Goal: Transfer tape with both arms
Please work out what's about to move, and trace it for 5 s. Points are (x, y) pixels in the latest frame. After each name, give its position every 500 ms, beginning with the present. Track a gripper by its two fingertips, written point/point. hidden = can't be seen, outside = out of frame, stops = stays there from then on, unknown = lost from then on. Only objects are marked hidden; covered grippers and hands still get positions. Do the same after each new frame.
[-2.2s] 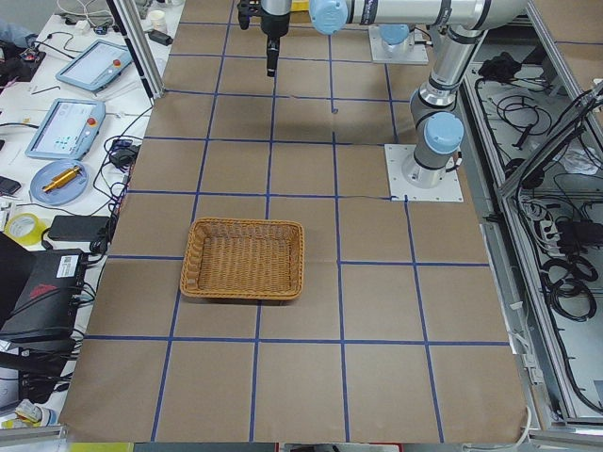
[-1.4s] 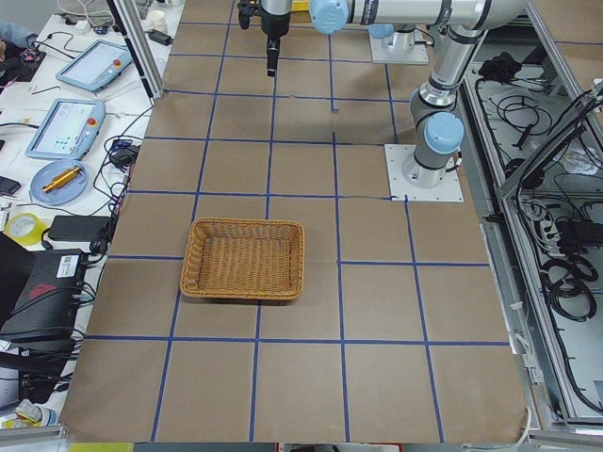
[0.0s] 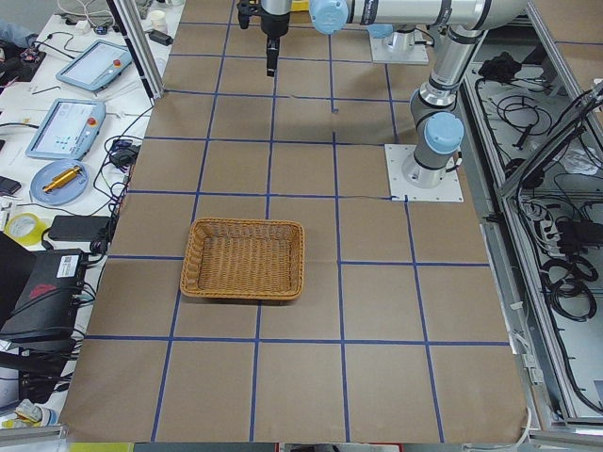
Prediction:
yellow tape roll: hidden hidden hidden (261, 57) (263, 75) (267, 90) (268, 94) (268, 94) (268, 94) (268, 94) (258, 101)
robot's left gripper: (271, 76)/(272, 57) (271, 75)/(272, 56) (271, 76)/(272, 56) (272, 78)/(272, 58) (272, 79)/(273, 59) (273, 81)/(274, 61) (271, 85)/(272, 65) (261, 86)/(264, 68) (258, 95)/(260, 79) (266, 110)/(266, 94) (268, 106)/(269, 101)
robot's right gripper: outside outside outside (267, 44)/(268, 41) (269, 77)/(270, 74) (272, 87)/(275, 81) (263, 44)/(269, 33) outside outside outside outside

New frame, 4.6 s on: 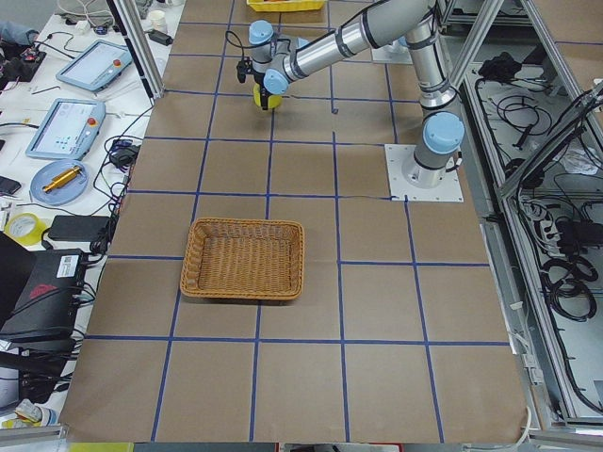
yellow tape roll: (268, 94) (257, 102) (246, 109) (236, 116) (230, 179) (234, 215) (239, 246) (242, 256) stops
robot's left gripper: (266, 110)/(267, 95) (268, 105)/(268, 101) (255, 110)/(255, 106) (234, 134)/(235, 129) (225, 193)/(227, 188) (222, 253)/(225, 247) (236, 273)/(238, 267) (233, 269)/(237, 253) (223, 180)/(228, 157) (248, 81)/(249, 61) (266, 76)/(267, 57)

